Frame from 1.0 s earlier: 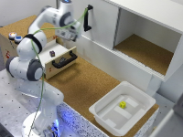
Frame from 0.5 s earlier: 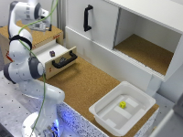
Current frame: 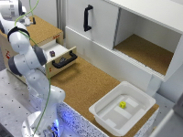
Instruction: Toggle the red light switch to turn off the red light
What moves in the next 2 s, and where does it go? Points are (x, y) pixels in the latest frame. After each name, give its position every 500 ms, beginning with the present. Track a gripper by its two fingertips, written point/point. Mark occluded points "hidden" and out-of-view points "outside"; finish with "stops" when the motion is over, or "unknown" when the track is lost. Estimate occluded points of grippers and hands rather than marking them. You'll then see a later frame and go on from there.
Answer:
gripper: (21, 27)/(10, 28) (18, 28)/(7, 29) (17, 26)/(6, 28) (15, 27)/(6, 29) (13, 27)/(9, 28)

